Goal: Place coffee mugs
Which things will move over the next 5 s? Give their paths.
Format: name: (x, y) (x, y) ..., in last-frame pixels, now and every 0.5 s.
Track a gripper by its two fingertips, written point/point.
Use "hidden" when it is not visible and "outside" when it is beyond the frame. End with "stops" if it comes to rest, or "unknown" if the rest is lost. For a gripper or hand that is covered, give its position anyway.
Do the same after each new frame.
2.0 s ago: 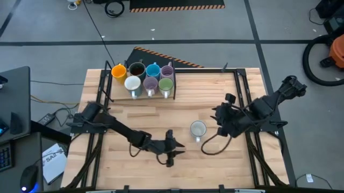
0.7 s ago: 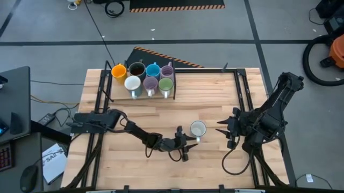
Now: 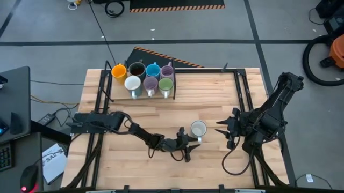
white patterned mug: (198, 130) (198, 131) (198, 130) (194, 131) (178, 130) (161, 129) (143, 119) (127, 114) (123, 106) (125, 107) (126, 110)
robot's left gripper: (199, 141)/(201, 145) (203, 140)/(204, 144) (204, 140)/(204, 141) (201, 145)/(201, 146) (183, 145)/(183, 146) (166, 141)/(166, 142) (150, 131)/(150, 131) (136, 123)/(136, 124) (131, 115)/(131, 116) (132, 116)/(132, 117) (131, 121)/(131, 122)
robot's right gripper: (215, 129)/(216, 123) (215, 130)/(216, 124) (215, 131)/(216, 125) (215, 132)/(216, 125) (215, 131)/(216, 125) (214, 132)/(215, 127) (212, 132)/(213, 126) (204, 123)/(205, 118) (197, 120)/(197, 115) (191, 119)/(190, 114) (182, 118)/(181, 113)

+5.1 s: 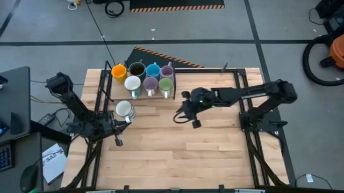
white patterned mug: (126, 110) (127, 115) (130, 121) (131, 120) (136, 117) (142, 113) (143, 110) (136, 107) (130, 103) (128, 102) (125, 100)
robot's left gripper: (131, 122)/(131, 123) (130, 127)/(130, 128) (131, 133)/(131, 133) (134, 133)/(134, 134) (143, 135)/(143, 136) (149, 135)/(149, 136) (139, 118)/(139, 119) (131, 115)/(130, 116) (131, 116)/(131, 116) (132, 110)/(132, 111) (129, 110)/(129, 110)
robot's right gripper: (179, 118)/(177, 113) (165, 121)/(162, 117) (158, 126)/(155, 122) (156, 123)/(153, 118) (160, 116)/(158, 111) (170, 110)/(168, 105) (172, 112)/(170, 107) (172, 113)/(170, 107) stops

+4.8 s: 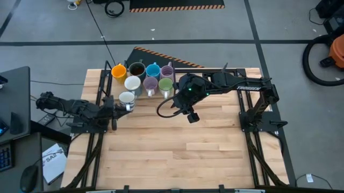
white patterned mug: (127, 101) (123, 98) (120, 96) (117, 95) stops
robot's left gripper: (130, 110)/(130, 111) (127, 107)/(127, 108) (127, 104)/(127, 104) (125, 101)/(126, 101) (124, 100)/(125, 100) (123, 98)/(124, 98) (123, 98)/(124, 98) (126, 101)/(127, 102) (124, 98)/(124, 98) (125, 99)/(126, 100) (126, 99)/(127, 99)
robot's right gripper: (174, 114)/(171, 109) (174, 114)/(171, 109) (174, 114)/(172, 109) (174, 114)/(172, 109) (174, 115)/(172, 110) (174, 115)/(172, 110) (174, 117)/(171, 112) (161, 119)/(158, 114) (156, 117)/(154, 112) (158, 120)/(156, 116) (158, 120)/(156, 115)

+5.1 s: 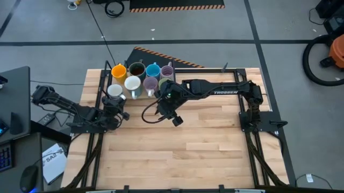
robot's left gripper: (126, 98)/(127, 98) (125, 95)/(126, 95) (128, 93)/(128, 94) (129, 91)/(130, 92) (130, 92)/(131, 92) (129, 93)/(131, 94) (128, 92)/(132, 94) (129, 93)/(133, 96) (130, 93)/(134, 96) (128, 94)/(132, 97) (126, 95)/(130, 98)

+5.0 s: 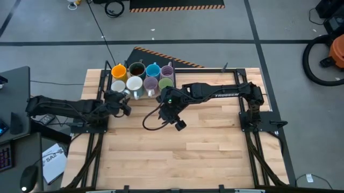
robot's left gripper: (126, 95)/(130, 98) (130, 100)/(133, 103) (125, 102)/(129, 106) (128, 103)/(131, 107) (121, 93)/(125, 96) (121, 90)/(125, 93) (122, 86)/(127, 89) (123, 87)/(127, 89) (125, 89)/(127, 90) (125, 89)/(126, 90) (123, 90)/(124, 91)
robot's right gripper: (162, 125)/(159, 120) (166, 121)/(164, 117) (174, 115)/(172, 111) (179, 119)/(177, 114) (179, 120)/(178, 115) stops

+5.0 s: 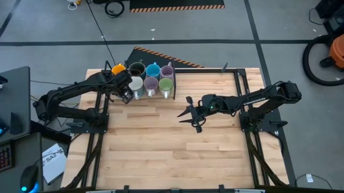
robot's left gripper: (123, 90)/(124, 91) (123, 92)/(123, 92) (119, 93)/(119, 93) (119, 93)/(120, 93) (119, 93)/(119, 94) (119, 91)/(119, 92) (118, 91)/(118, 92) (117, 92)/(117, 92) (116, 91)/(116, 93) (115, 90)/(116, 92) (116, 87)/(117, 91)

